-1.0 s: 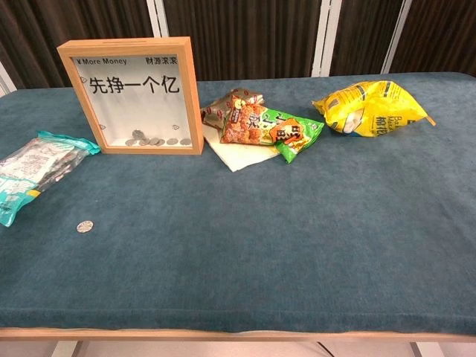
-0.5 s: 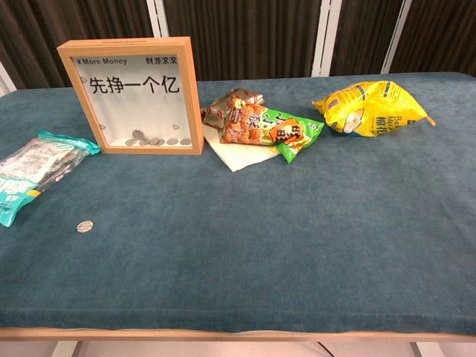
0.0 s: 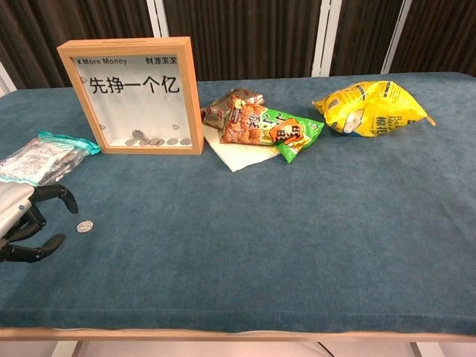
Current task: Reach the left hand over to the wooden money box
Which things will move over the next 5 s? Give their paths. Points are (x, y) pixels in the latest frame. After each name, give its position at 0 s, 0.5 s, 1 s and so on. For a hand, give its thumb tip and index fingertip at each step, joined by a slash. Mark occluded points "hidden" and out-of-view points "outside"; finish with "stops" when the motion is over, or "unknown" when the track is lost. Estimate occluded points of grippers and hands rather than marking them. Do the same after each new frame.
silver coin: (85, 226) (85, 226) (85, 226) (85, 226) (85, 226) (85, 226) (83, 222) (78, 225) (75, 183) (73, 114) (117, 24)
five-fingered robot hand: (63, 237)/(76, 212) (83, 238)/(94, 216) (81, 237)/(90, 219) (80, 236)/(89, 219) (81, 236)/(88, 223) (81, 235)/(90, 222) (80, 234)/(87, 223) (79, 229)/(80, 224) (78, 187)/(77, 182) (76, 117)/(75, 111) (122, 26)/(120, 20)

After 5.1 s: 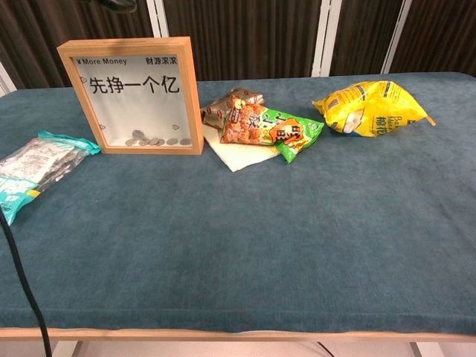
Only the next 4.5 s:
silver coin: (128, 5) (136, 17) (130, 31) (127, 37) (124, 37) (125, 37) (127, 52) (144, 125) (144, 141) (144, 141)
five-fingered robot hand: (133, 7)/(131, 1) (141, 20)/(141, 13) (135, 33)/(135, 27) (132, 37)/(132, 31) (129, 37)/(130, 31) (130, 37)/(131, 31) (128, 37)/(131, 32) (122, 30)/(133, 35) (98, 24)/(109, 30) outside

